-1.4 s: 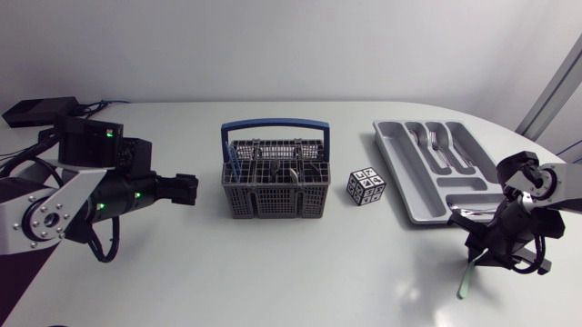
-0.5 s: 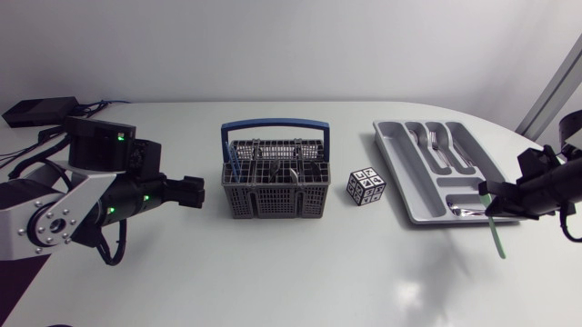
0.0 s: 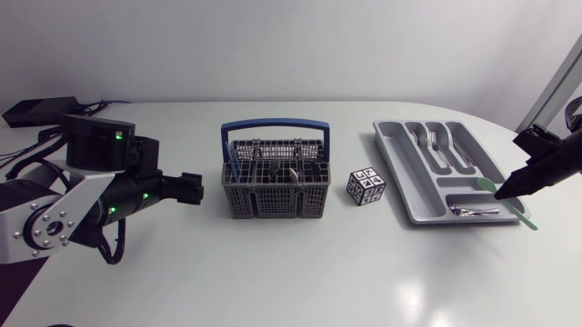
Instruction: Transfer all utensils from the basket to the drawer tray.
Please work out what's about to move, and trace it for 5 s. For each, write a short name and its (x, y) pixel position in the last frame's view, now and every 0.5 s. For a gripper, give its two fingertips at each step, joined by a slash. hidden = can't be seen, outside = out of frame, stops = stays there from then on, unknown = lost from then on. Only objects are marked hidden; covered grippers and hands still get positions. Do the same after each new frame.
green plastic spoon: (505, 202) (496, 205) (488, 208) (479, 212) (479, 212) (479, 212) hidden hidden hidden hidden hidden
blue chopstick: (239, 175) (239, 175) (239, 175) (239, 175) (239, 175) (239, 175) (239, 175) (239, 175) (240, 176) (236, 161) (234, 124)
robot's left gripper: (162, 172)/(203, 178) (161, 165)/(204, 172) (169, 168)/(212, 176) (183, 156)/(225, 170) (203, 159)/(237, 166) (212, 149)/(237, 154) (225, 150)/(239, 153) (234, 153)/(237, 153) (235, 152)/(235, 152) (224, 121)/(224, 121) (201, 64)/(201, 64)
robot's right gripper: (493, 200)/(493, 200) (488, 211)/(488, 211) (477, 215)/(477, 212) (492, 190)/(503, 156) (437, 196)/(452, 159) (404, 210)/(421, 174) (402, 215)/(419, 179) (400, 222)/(417, 186) (399, 228)/(416, 192) (400, 228)/(417, 190) (395, 224)/(414, 184)

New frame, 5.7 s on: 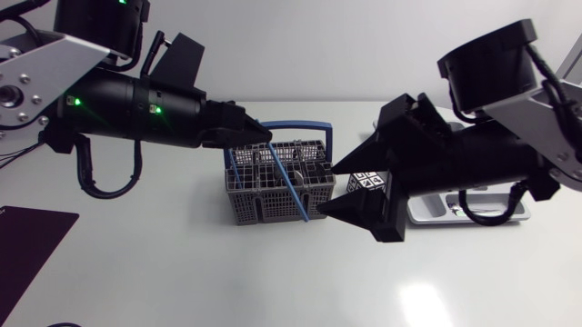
blue chopstick: (281, 171) (283, 170) (286, 170) (322, 161) (375, 154) (422, 162) (416, 177) (416, 189) stops
blue chopstick: (238, 179) (238, 179) (238, 179) (238, 179) (238, 179) (238, 179) (238, 179) (238, 179) (238, 179) (238, 179) (233, 167)
robot's left gripper: (271, 136)/(271, 136) (274, 137)/(275, 137) (275, 137)/(275, 137) (246, 117)/(263, 113) (179, 99)/(203, 99) (193, 146)/(219, 153) (204, 164)/(230, 171) (218, 159)/(242, 166) (233, 161)/(247, 165) (240, 163)/(242, 163) (236, 150)/(237, 150)
robot's right gripper: (315, 213)/(332, 173) (289, 211)/(301, 188) (289, 192)/(291, 188) (292, 199)/(292, 198) (375, 166)/(376, 166) (422, 179)/(423, 179) (402, 182)/(414, 181) (390, 172)/(416, 168) (380, 176)/(408, 170) stops

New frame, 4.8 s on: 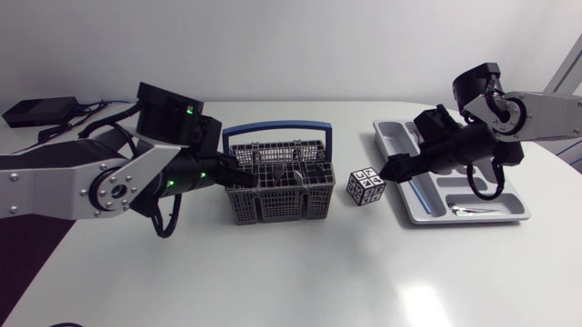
blue chopstick: (238, 179) (226, 149) (224, 125) (279, 165) (284, 168) (285, 173) (316, 170) (392, 163) (415, 173) (411, 182) (412, 185)
robot's left gripper: (238, 162)/(239, 162) (223, 127)/(224, 127) (218, 102)/(219, 102) (273, 137)/(274, 137) (279, 140)/(280, 140) (278, 139)/(279, 139) (251, 90)/(271, 79) (243, 106)/(273, 105) (267, 151)/(297, 165) (271, 157)/(298, 176) (271, 167)/(287, 181)
robot's right gripper: (378, 179)/(407, 172) (376, 172)/(405, 163) (346, 165)/(373, 143) (293, 205)/(314, 171) (288, 202)/(298, 185) (292, 195)/(292, 194) (308, 209)/(308, 208) (408, 176)/(408, 176) (418, 182)/(418, 182) (402, 185)/(422, 181) (399, 182)/(424, 176)

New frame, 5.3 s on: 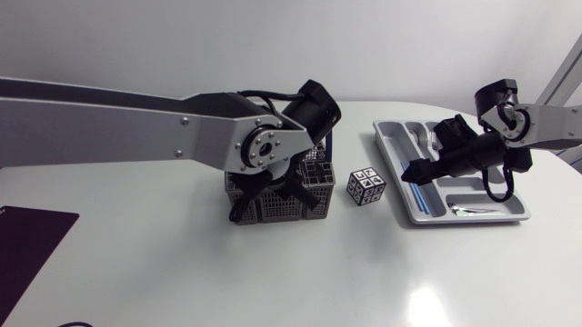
metal spoon with blue handle: hidden hidden (276, 162) (292, 170) (308, 179) (315, 184) (328, 189) (370, 192) (411, 196) (471, 202) (480, 206)
robot's left gripper: (275, 173)/(282, 179) (277, 172)/(278, 172) (269, 141)/(270, 141) (277, 131)/(277, 132) (296, 158)/(296, 158) (303, 164)/(303, 164) (302, 162)/(303, 162) (293, 139)/(311, 141) (279, 121)/(303, 130) (290, 138)/(308, 164) (295, 156)/(299, 195)
robot's right gripper: (400, 181)/(426, 175) (401, 183)/(428, 176) (399, 178)/(428, 168) (374, 172)/(402, 148) (333, 189)/(355, 156) (309, 198)/(322, 178) (309, 188)/(311, 186) (319, 195)/(319, 195) (399, 201)/(399, 200) (465, 208)/(465, 208) (476, 207)/(476, 206)

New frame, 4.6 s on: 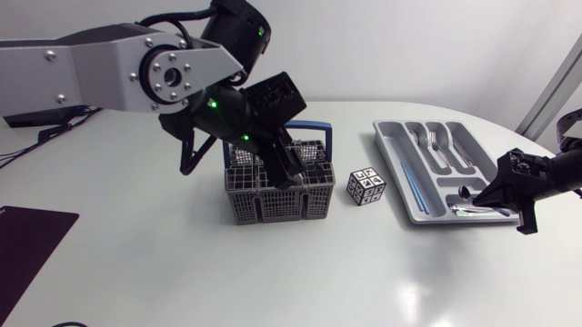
white spoon: (298, 186) (298, 186) (298, 186) (298, 186) (299, 185) (297, 175) (292, 153) (324, 153) (340, 157) stops
robot's left gripper: (291, 140)/(307, 170) (295, 159)/(296, 198) (299, 159)/(292, 198) (308, 158)/(301, 177) (302, 169)/(302, 170) (298, 158)/(298, 158) (289, 130)/(289, 130) (311, 129)/(311, 129) (326, 144)/(326, 144) (326, 139)/(326, 139) (325, 140)/(330, 142)
robot's right gripper: (471, 207)/(471, 207) (475, 209)/(475, 207) (475, 216)/(471, 194) (451, 234)/(449, 197) (446, 237)/(445, 199) (443, 240)/(442, 200) (435, 229)/(438, 186) (389, 210)/(406, 169) (338, 177)/(363, 143) (336, 161)/(346, 150) (337, 156)/(338, 154)

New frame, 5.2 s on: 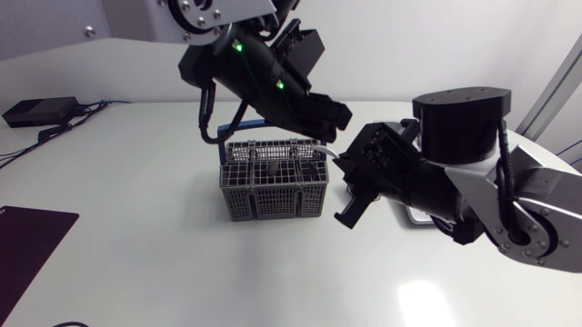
white spoon: (337, 159) (394, 185) (474, 197) (482, 209) stops
robot's left gripper: (316, 132)/(336, 139) (271, 96)/(301, 100) (265, 121)/(292, 129) (261, 140)/(287, 151) (258, 151)/(283, 164) (253, 163)/(276, 178) (246, 168)/(270, 184) (243, 169)/(266, 186) (242, 169)/(265, 190) (245, 168)/(269, 192) (266, 173)/(288, 204)
robot's right gripper: (335, 162)/(335, 161) (384, 189)/(384, 189) (457, 195)/(457, 194) (469, 212)/(469, 211) (470, 208)/(471, 190) (391, 190)/(403, 163) (327, 182)/(344, 159) (313, 175)/(325, 160) (314, 167)/(316, 165) (315, 149)/(315, 149) (331, 119)/(331, 119)

